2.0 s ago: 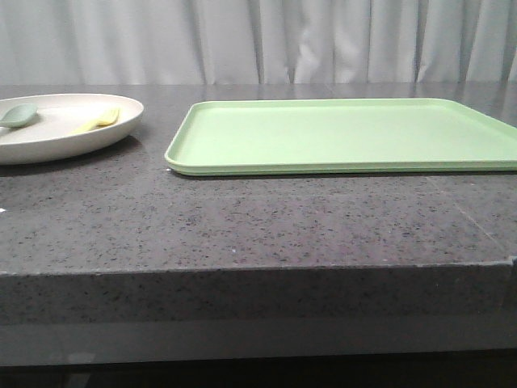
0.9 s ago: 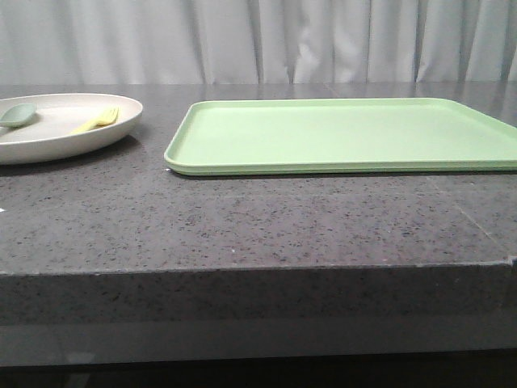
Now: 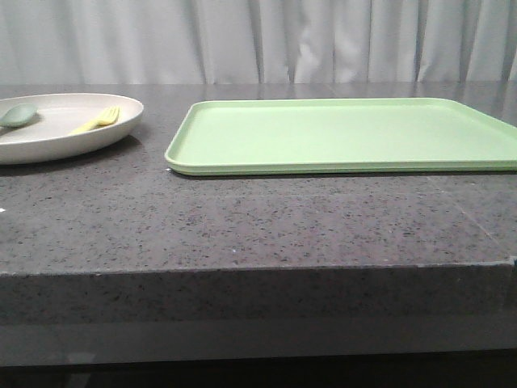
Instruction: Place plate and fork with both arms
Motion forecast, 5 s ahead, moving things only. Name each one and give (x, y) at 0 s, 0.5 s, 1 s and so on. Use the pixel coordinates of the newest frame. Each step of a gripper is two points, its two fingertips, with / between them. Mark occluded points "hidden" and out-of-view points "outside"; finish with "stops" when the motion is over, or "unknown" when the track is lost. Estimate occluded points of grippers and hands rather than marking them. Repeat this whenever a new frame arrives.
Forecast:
white round plate: (40, 129) (44, 128) (54, 105) (100, 73) (215, 70) (299, 85) (344, 112) (341, 121) stops
yellow plastic fork: (96, 122) (100, 121) (103, 110) (157, 71) (267, 67) (340, 86) (378, 115) (376, 120) stops
pale green spoon: (5, 121) (8, 119) (22, 94) (63, 67) (171, 63) (250, 80) (295, 104) (291, 114) stops
robot's left gripper: outside outside outside (8, 60)/(10, 59) (127, 65)/(128, 63) (211, 87)/(213, 86) (246, 102)/(248, 101) (237, 108)/(257, 99) (207, 5)/outside outside outside
robot's right gripper: outside outside outside outside outside outside outside outside outside outside (486, 23)/outside

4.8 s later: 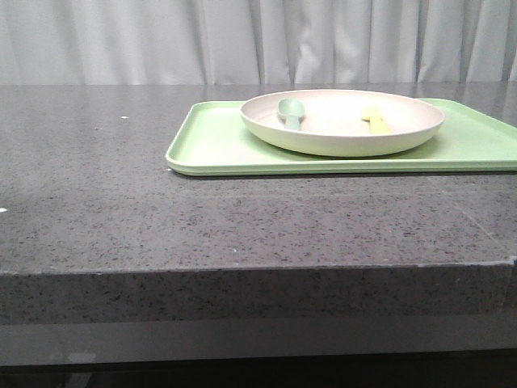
yellow plastic fork: (376, 120) (376, 120) (376, 120) (377, 120) (378, 120) (382, 105) (390, 70) (457, 28) (492, 42) (484, 95) (478, 136)
robot's right gripper: outside (426, 42)/(464, 44) (382, 69)/(415, 71) (373, 108)/(402, 109) (371, 116)/(400, 117) (376, 117)/(390, 118) (375, 90)/(389, 90) outside (484, 71)/(500, 71) (467, 123)/(484, 123) (463, 95)/(495, 96)

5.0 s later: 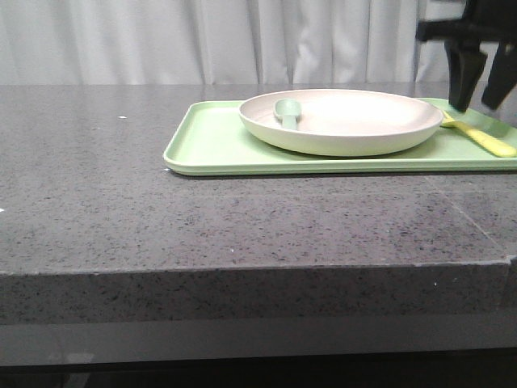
robot's right gripper: (463, 99)/(495, 100) outside outside outside outside outside stops

